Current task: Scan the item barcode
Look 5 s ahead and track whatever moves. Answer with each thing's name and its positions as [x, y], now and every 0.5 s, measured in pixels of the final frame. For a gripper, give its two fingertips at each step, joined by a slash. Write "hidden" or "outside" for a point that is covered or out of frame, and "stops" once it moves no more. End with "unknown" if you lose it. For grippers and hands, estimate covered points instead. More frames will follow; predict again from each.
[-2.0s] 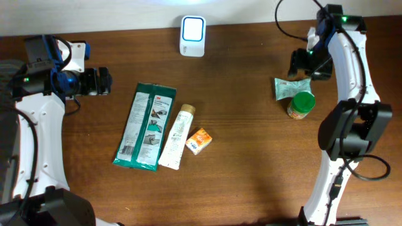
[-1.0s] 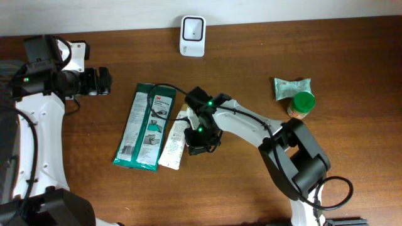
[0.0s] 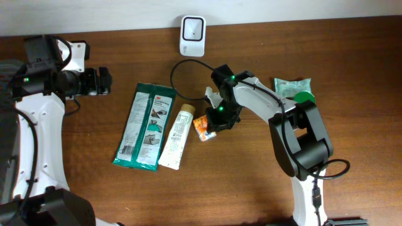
small orange tissue pack: [205, 127] [202, 100] [210, 74] [219, 64] hidden hidden hidden [278, 110] [280, 112] [281, 115] [281, 116]
white tube with gold cap: [177, 137] [177, 137] [177, 137] [177, 137] [177, 137] [177, 137] [177, 137] [177, 137] [177, 137] [177, 137] [184, 126]
robot's right gripper: [208, 131]/[212, 131] [207, 103]/[207, 103] [215, 74]/[215, 74] [217, 75]/[217, 75] [203, 15]/[204, 15] [205, 28]/[205, 28] [229, 52]/[229, 52] [276, 112]/[292, 114] [213, 99]/[240, 99] [181, 123]/[198, 123] [186, 119]/[192, 119]

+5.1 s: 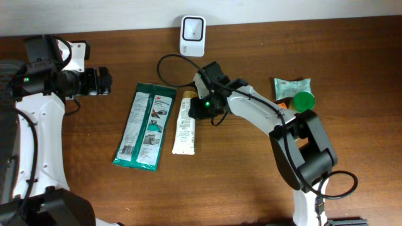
small orange tissue pack: [281, 116] [281, 116] [281, 116] [281, 116] [281, 116] [281, 116] [281, 116] [289, 117] [299, 119] stops
white tube with gold cap: [186, 124] [180, 126] [195, 121] [214, 98] [219, 48] [211, 27] [208, 35] [241, 74] [284, 122] stops
jar with green lid: [301, 105] [301, 105] [301, 105] hidden [301, 105] [301, 105] [301, 105] [307, 105] [315, 105] stops
small mint-green packet: [292, 88] [292, 88] [292, 88] hidden [292, 88] [292, 88] [292, 88] hidden hidden [301, 87] [301, 87]
robot's right gripper: [189, 114]/[195, 113] [178, 134]/[189, 135] [199, 127]/[199, 127] [210, 108]/[210, 108] [211, 59]/[211, 59] [218, 36]/[218, 36] [208, 42]/[208, 42] [266, 118]/[266, 118] [266, 111]/[282, 112] [218, 99]/[234, 99] [175, 113]/[191, 111]

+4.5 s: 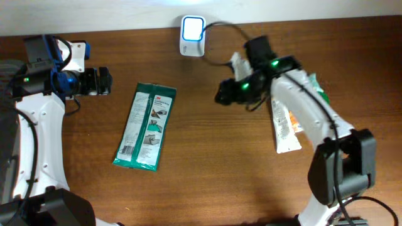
green 3M gloves package: [145, 126] [145, 126] [145, 126] [145, 126] [153, 126] [164, 124] [171, 123] [174, 119] [199, 104] [213, 100] [215, 96]
robot's left gripper: [78, 81]/[111, 79] [78, 81]/[111, 79] [78, 81]/[111, 79] [112, 86]/[112, 86] [127, 133]/[127, 133] [155, 122]/[155, 122] [159, 118]/[159, 118] [157, 118]/[157, 118] [129, 97]/[131, 96] [96, 90]/[125, 88] [96, 90]/[125, 88]
robot's right gripper: [218, 99]/[234, 99] [175, 113]/[191, 111] [172, 117]/[186, 116] [173, 117]/[187, 116] [174, 118]/[187, 117] [184, 114]/[196, 115] [175, 124]/[185, 127] [165, 119]/[171, 120] [192, 105]/[192, 105] [210, 95]/[210, 95] [215, 81]/[215, 81]

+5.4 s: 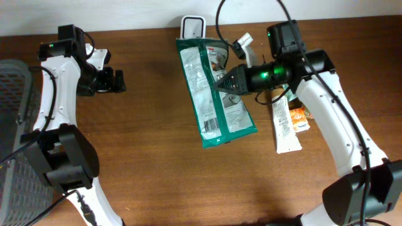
green 3M gloves package: [215, 92] [210, 30] [193, 17] [175, 16] [187, 26] [251, 57] [307, 115] [310, 118] [313, 122] [315, 124] [316, 123]
robot's right gripper: [213, 86]/[213, 86] [207, 37]/[207, 37] [194, 18]/[194, 18] [181, 21]/[181, 21] [176, 22]/[176, 22] [255, 60]/[255, 60] [309, 108]/[314, 109] [262, 96]/[293, 93] [240, 103]/[269, 96] [265, 107]/[303, 92] [283, 112]/[326, 102]

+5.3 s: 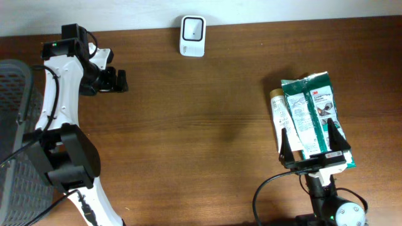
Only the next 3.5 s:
robot's left gripper: [98, 90]/[127, 88] [98, 90]/[127, 88] [98, 90]/[127, 88] [72, 76]/[109, 76] [91, 138]/[127, 139] [88, 147]/[123, 144] stops
robot's right gripper: [278, 130]/[319, 122] [268, 138]/[302, 130] [267, 141]/[300, 133] stops

